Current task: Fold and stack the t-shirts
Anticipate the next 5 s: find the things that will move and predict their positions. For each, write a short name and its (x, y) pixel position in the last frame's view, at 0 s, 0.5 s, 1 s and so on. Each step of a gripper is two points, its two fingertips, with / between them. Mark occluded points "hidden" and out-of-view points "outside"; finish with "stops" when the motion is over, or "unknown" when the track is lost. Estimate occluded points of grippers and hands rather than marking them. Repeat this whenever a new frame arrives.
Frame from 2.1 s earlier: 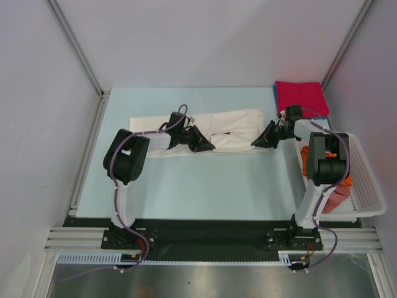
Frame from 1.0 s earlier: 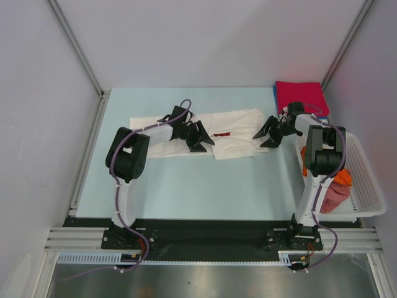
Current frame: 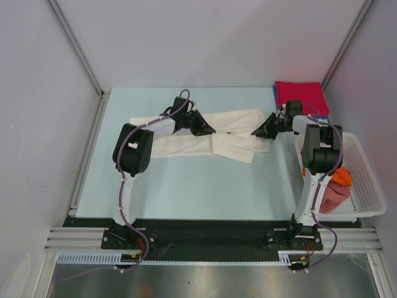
robot's left gripper: (215, 132)/(215, 132) (212, 129)/(214, 126) (213, 129)/(215, 126) (214, 130)/(215, 128) (214, 128)/(215, 126) (208, 128)/(211, 124) (219, 123)/(220, 122) (219, 130)/(220, 130) (197, 128)/(202, 124) (137, 154)/(146, 144) (130, 167)/(138, 155)
robot's right gripper: (253, 134)/(253, 134) (251, 127)/(253, 131) (250, 133)/(251, 135) (250, 130)/(251, 132) (251, 119)/(251, 119) (252, 125)/(255, 128) (251, 121)/(255, 125) (248, 143)/(248, 144) (253, 140)/(257, 144) (251, 132)/(262, 143) (251, 145)/(261, 159)

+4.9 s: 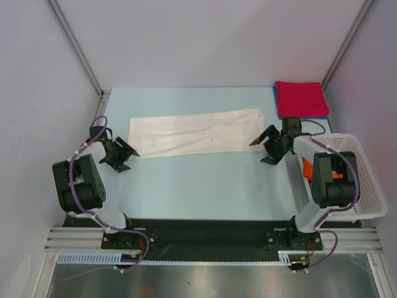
cream t-shirt: (198, 133) (198, 133) (196, 133) (200, 140) (211, 152) (218, 158) (220, 154) stops
robot's left gripper: (130, 167)/(138, 155) (131, 157)/(133, 153) (134, 160)/(134, 160) (168, 189)/(168, 189) (215, 207)/(215, 207) (213, 204)/(225, 206) (171, 176)/(182, 171) (173, 191)/(184, 186) (179, 199)/(189, 195) (187, 204)/(195, 201) (189, 206)/(193, 204)
robot's right gripper: (251, 145)/(261, 159) (253, 143)/(257, 150) (252, 138)/(252, 139) (249, 118)/(249, 119) (246, 114)/(246, 114) (245, 112)/(245, 112) (242, 105)/(242, 105) (242, 98)/(248, 103) (252, 119)/(261, 124) (244, 185)/(252, 190) (243, 202)/(251, 207)

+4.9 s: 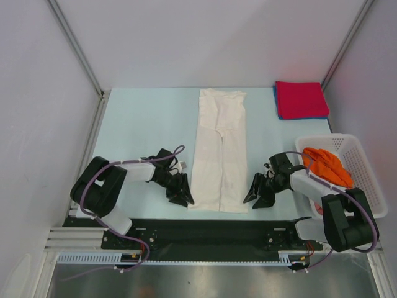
cream t-shirt: (220, 152) (220, 153) (222, 158) (223, 153) (224, 139) (224, 135) stops
robot's left gripper: (188, 206)/(194, 203) (191, 206)/(191, 206) (188, 210)/(188, 210) (191, 202)/(191, 202) (201, 150)/(201, 150) (202, 139)/(202, 139) (202, 137)/(202, 137) (191, 128)/(196, 125) (208, 149)/(215, 146) (193, 159)/(205, 157) (193, 164)/(202, 161)
robot's right gripper: (244, 201)/(252, 206) (245, 208)/(245, 208) (247, 216)/(247, 216) (245, 207)/(245, 207) (251, 152)/(251, 152) (250, 143)/(250, 143) (249, 140)/(249, 140) (257, 131)/(263, 136) (232, 145)/(237, 148) (244, 165)/(254, 171) (244, 168)/(250, 171)

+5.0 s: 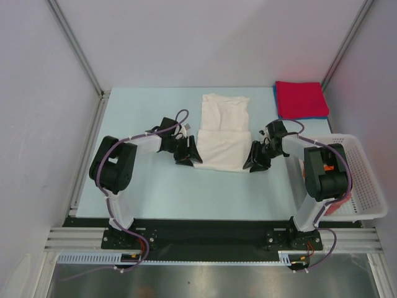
cream t-shirt: (224, 134) (223, 135) (221, 146) (219, 157) (218, 162) (218, 162) (221, 157) stops
robot's left gripper: (194, 165)/(202, 162) (199, 170)/(199, 170) (194, 199)/(194, 199) (187, 183)/(195, 181) (201, 164)/(206, 162) (198, 177)/(202, 176) (196, 181)/(200, 180) (200, 167)/(204, 165) (221, 126)/(222, 125) (219, 124)/(220, 123) (204, 111)/(206, 110)
robot's right gripper: (244, 168)/(250, 170) (247, 169)/(247, 169) (252, 194)/(253, 195) (249, 162)/(257, 165) (241, 133)/(249, 138) (238, 121)/(242, 124) (238, 116)/(238, 116) (243, 115)/(254, 120) (235, 129)/(235, 130) (219, 134)/(219, 134) (211, 135)/(211, 135)

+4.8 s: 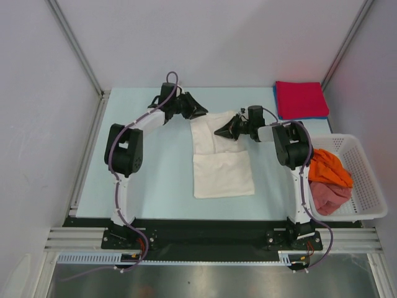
robot's left gripper: (207, 113)/(208, 112) (209, 115)/(211, 113) (218, 125)/(220, 123) (215, 124)/(217, 122) (204, 116)/(209, 113) (190, 156)/(196, 153) (182, 180)/(190, 177) (192, 191)/(198, 181) (195, 200)/(199, 189) (196, 199)/(199, 191) (197, 196)/(199, 192)
robot's right gripper: (215, 133)/(215, 133) (211, 136)/(211, 136) (214, 138)/(214, 138) (216, 149)/(216, 149) (221, 142)/(221, 142) (215, 151)/(215, 151) (224, 142)/(227, 144) (246, 168)/(259, 178) (253, 191)/(260, 201) (252, 190)/(256, 199) (253, 189)/(255, 195)

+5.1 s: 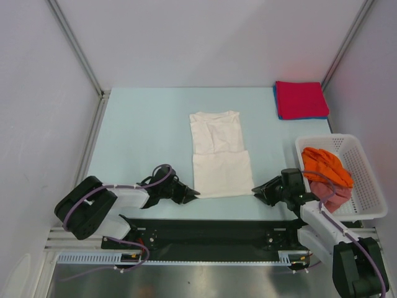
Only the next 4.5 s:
cream t-shirt: (221, 156) (221, 159) (221, 174) (220, 169) (219, 162) (217, 153) stops
robot's left gripper: (198, 195)/(199, 193) (197, 197)/(197, 197) (198, 211)/(198, 211) (193, 201)/(193, 201) (190, 146)/(190, 146) (191, 130)/(191, 130) (189, 129)/(191, 128) (185, 125)/(191, 120) (202, 134)/(205, 130) (189, 127)/(193, 123)
robot's right gripper: (253, 190)/(255, 194) (255, 195)/(255, 195) (262, 207)/(262, 207) (261, 198)/(261, 198) (249, 139)/(249, 139) (244, 126)/(244, 126) (241, 126)/(241, 126) (242, 122)/(247, 127) (224, 129)/(226, 132) (236, 123)/(239, 127)

